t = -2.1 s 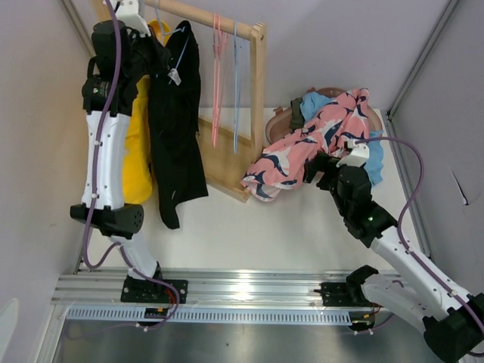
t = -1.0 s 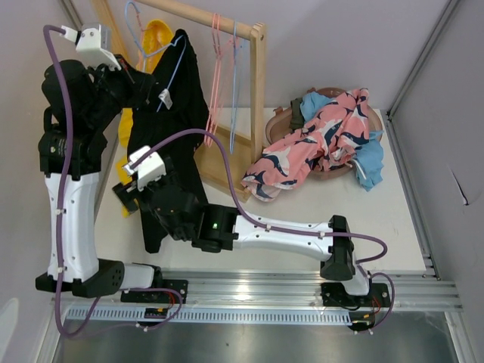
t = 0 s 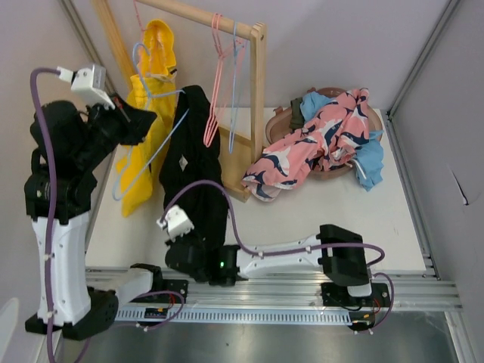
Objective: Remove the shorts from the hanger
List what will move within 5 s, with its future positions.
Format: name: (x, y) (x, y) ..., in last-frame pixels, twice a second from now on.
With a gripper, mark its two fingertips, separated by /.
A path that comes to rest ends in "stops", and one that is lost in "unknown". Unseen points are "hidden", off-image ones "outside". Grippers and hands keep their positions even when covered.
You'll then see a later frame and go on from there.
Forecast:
black shorts: (194, 174) (213, 191) (237, 197) (309, 141) stops
blue wire hanger: (147, 129) (148, 147) (149, 127) (152, 124) (153, 112) (169, 79) (204, 76) (206, 83) stops
pink wire hanger: (217, 83) (213, 82) (214, 82) (212, 82) (212, 82) (213, 82) (206, 81) (209, 80) stops
pink patterned shorts: (311, 145) (311, 145) (312, 145) (323, 149) (332, 144) stops
robot's left gripper: (154, 113)/(154, 113) (150, 137)/(150, 137) (147, 105)/(147, 105) (152, 114)/(152, 114) (154, 103)/(154, 103) (171, 62)/(171, 62) (207, 65)/(207, 65) (161, 56)/(178, 55) (119, 42)/(139, 36) (139, 55)/(149, 52) (148, 51)/(148, 51)
robot's right gripper: (180, 227)/(180, 227) (194, 188)/(194, 188) (244, 212)/(244, 212) (352, 56)/(352, 56) (316, 75)/(340, 80) (312, 136)/(337, 144) (302, 160)/(327, 167) (303, 172)/(328, 178) (305, 178)/(331, 184) (301, 187)/(326, 192) (303, 186)/(328, 191)

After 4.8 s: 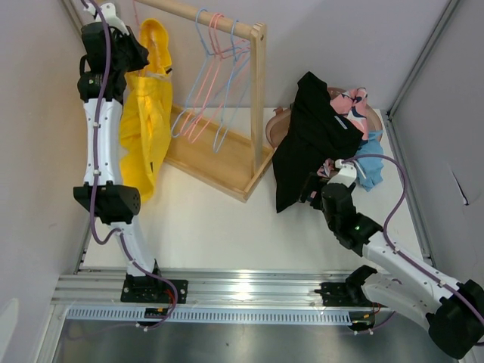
yellow shorts: (145, 116) (145, 109) (149, 139) (148, 151) (151, 150) (165, 165) (176, 177) (176, 195) (235, 190) (314, 119) (300, 141)
blue wire hanger: (206, 82) (206, 82) (206, 82) (207, 82) (206, 82) (206, 81) (200, 76) (210, 79) (207, 74) (211, 76) (215, 77)
pink wire hanger: (144, 61) (140, 51) (134, 73) (133, 89) (129, 98) (128, 121) (130, 149) (126, 133) (134, 89) (153, 67) (160, 61)
pink wire hanger: (216, 83) (217, 83) (216, 82) (217, 82) (216, 82) (216, 82) (220, 68) (224, 80) stops
blue wire hanger: (233, 89) (232, 89) (232, 88) (232, 88) (231, 88) (232, 88) (234, 81) (232, 85) (239, 81) (239, 82) (240, 78)
robot's left gripper: (146, 52)/(146, 52) (143, 40)/(143, 40) (136, 70)/(136, 70) (136, 93)/(136, 93) (135, 99)/(135, 99) (136, 102)/(136, 102) (133, 136)/(133, 136) (132, 126)/(132, 126) (139, 83)/(139, 83) (144, 63)/(144, 63) (155, 61)/(155, 61)
robot's right gripper: (302, 185)/(328, 191) (295, 186)/(321, 189) (188, 181)/(217, 164) (118, 201)/(150, 179) (136, 195)/(136, 195) (146, 232)/(146, 232) (178, 137)/(178, 137) (178, 221)/(178, 221) (244, 182)/(244, 182) (369, 33)/(369, 33) (330, 101)/(347, 109)

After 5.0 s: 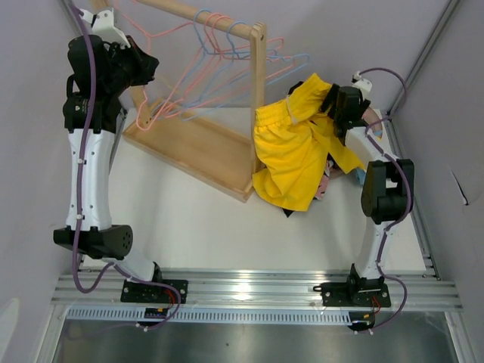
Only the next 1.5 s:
yellow shorts: (299, 142) (298, 149) (295, 152) (295, 152)
pink wire hanger: (160, 61) (175, 52) (189, 66) (188, 67)
blue wire hanger: (240, 78) (240, 76) (242, 82) (238, 88)
robot's left gripper: (156, 61)/(156, 61) (178, 50)/(178, 50) (176, 70)/(199, 74) (119, 115)/(154, 113)
robot's right gripper: (329, 103)/(349, 113) (334, 130)/(355, 144) (336, 131)/(357, 146) (333, 142)/(358, 152)

